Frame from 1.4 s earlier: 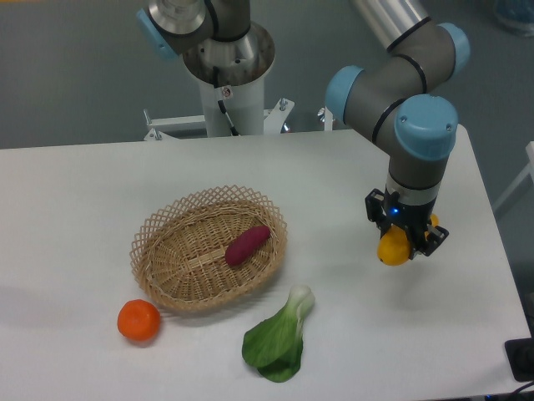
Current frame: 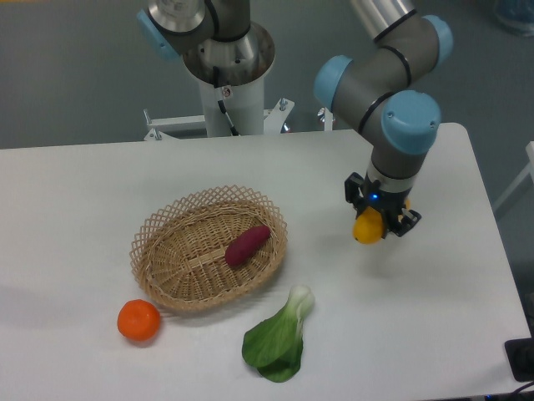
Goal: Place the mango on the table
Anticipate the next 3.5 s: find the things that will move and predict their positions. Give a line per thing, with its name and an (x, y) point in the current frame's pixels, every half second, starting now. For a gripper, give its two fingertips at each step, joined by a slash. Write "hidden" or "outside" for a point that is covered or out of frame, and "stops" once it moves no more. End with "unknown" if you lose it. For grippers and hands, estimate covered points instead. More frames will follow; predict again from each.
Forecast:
yellow mango: (381, 219) (357, 212) (344, 210) (343, 211) (342, 214) stops
gripper: (377, 230)/(364, 221) (354, 223)/(342, 213) (341, 222)/(329, 211) (349, 227)/(324, 206) (365, 232)/(331, 206) (395, 238)/(357, 211) (419, 254)/(378, 225) (428, 258)/(387, 227)

